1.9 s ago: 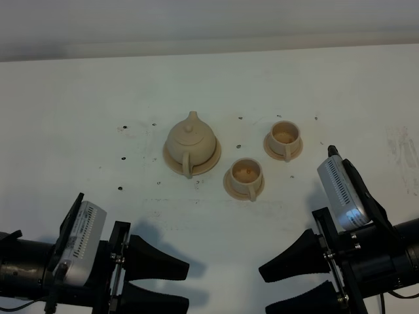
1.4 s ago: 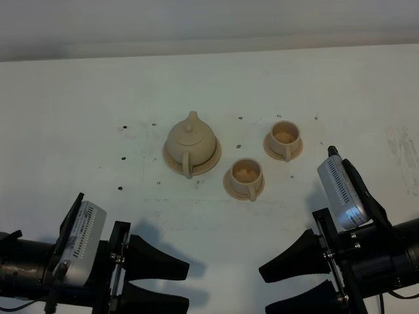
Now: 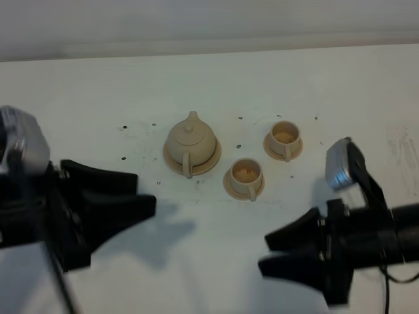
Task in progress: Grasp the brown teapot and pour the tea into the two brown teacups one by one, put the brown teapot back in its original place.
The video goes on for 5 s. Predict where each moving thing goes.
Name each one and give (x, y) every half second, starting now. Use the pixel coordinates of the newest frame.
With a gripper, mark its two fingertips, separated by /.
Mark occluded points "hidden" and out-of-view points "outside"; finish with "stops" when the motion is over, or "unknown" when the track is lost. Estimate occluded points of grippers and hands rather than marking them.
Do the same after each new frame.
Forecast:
left gripper: (137, 184)/(155, 205) (99, 168)/(122, 180) (127, 148)/(138, 157) (146, 135)/(151, 147) (153, 123)/(157, 136) (173, 110)/(175, 125) (183, 124)/(179, 137) (175, 131)/(176, 143) (153, 151)/(176, 160) (154, 159)/(182, 165) (163, 163)/(192, 167)
right gripper: (267, 242)/(260, 268) (316, 194)/(299, 213) (378, 175)/(362, 202) outside outside outside outside outside outside outside outside

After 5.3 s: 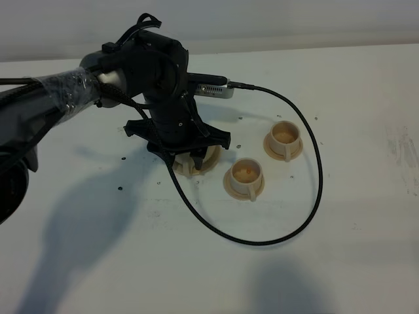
brown teapot: (191, 143) (191, 143) (191, 143) (191, 143) (191, 143) (192, 142) (193, 140) (196, 135) (202, 129) (210, 130) (208, 133)
left gripper: (170, 165)/(198, 168) (173, 161)/(193, 164) (174, 166)/(194, 169) (174, 170)/(194, 172) (173, 169)/(197, 171) (174, 163)/(199, 166) (180, 163)/(194, 165) (184, 158)/(192, 159) (183, 149)/(189, 152) (182, 142)/(185, 148) (179, 133)/(180, 140)

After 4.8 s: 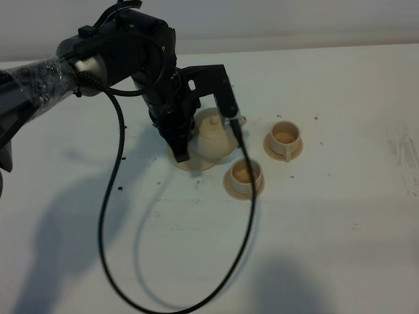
brown teapot: (213, 133) (200, 133) (203, 130) (213, 131) (216, 134) (218, 135) (219, 136) (221, 136) (222, 135) (222, 132) (225, 129)
left gripper: (184, 138)/(185, 145) (173, 125)/(172, 132) (177, 118)/(175, 124) (188, 118)/(185, 124) (193, 119)/(189, 125) (197, 118)/(193, 124) (200, 117)/(196, 122) (204, 115)/(199, 121) (206, 113)/(201, 118) (207, 110)/(202, 115) (211, 105)/(207, 110)

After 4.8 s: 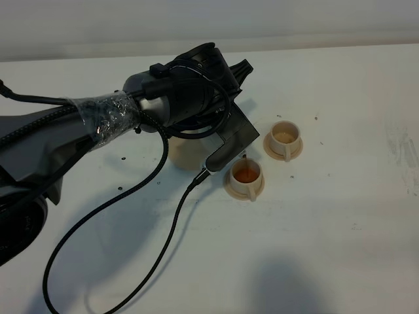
brown teapot: (224, 130) (226, 128) (228, 128) (228, 128) (228, 127) (227, 127) (227, 131) (225, 138) (221, 146) (218, 154) (219, 162)
left gripper: (210, 106)/(206, 111) (213, 105)/(208, 109) (216, 104)/(211, 108) (217, 103)/(213, 108) (217, 103)/(213, 108) (217, 103)/(213, 107) (214, 108)/(209, 113) (206, 119)/(202, 125) (198, 134)/(194, 141) (192, 150)/(190, 156) (191, 166)/(191, 172)

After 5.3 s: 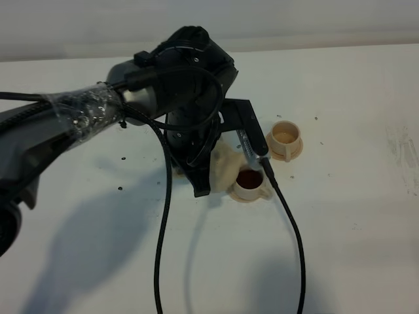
brown teapot: (221, 166) (217, 163) (219, 155) (231, 137) (243, 119) (251, 107) (253, 104) (256, 102) (259, 104) (261, 106) (263, 103)
left gripper: (194, 173)/(196, 179) (187, 174)/(190, 181) (189, 164)/(191, 171) (204, 137)/(204, 143) (218, 110)/(216, 116) (229, 90)/(226, 96) (233, 85)/(229, 91) (238, 81)/(234, 86) (244, 79)/(240, 85) (248, 80)/(243, 85) (251, 77)/(246, 82)

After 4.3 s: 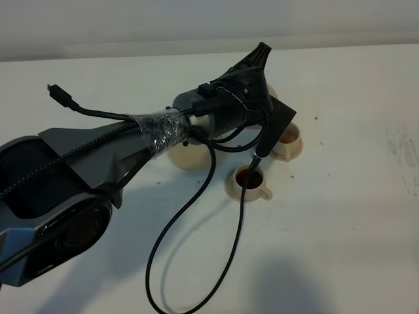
brown teapot: (261, 107) (262, 104) (264, 102) (264, 101) (266, 101) (267, 101) (267, 101) (269, 100) (272, 97) (273, 96) (276, 94)
left gripper: (247, 81)/(242, 86) (250, 78)/(245, 83) (253, 75)/(248, 80) (255, 74)/(250, 78) (257, 73)/(252, 78) (258, 73)/(253, 78) (259, 74)/(254, 78) (260, 73)/(256, 77) (265, 69)/(260, 74) (266, 68)/(261, 72) (269, 66)/(265, 71)

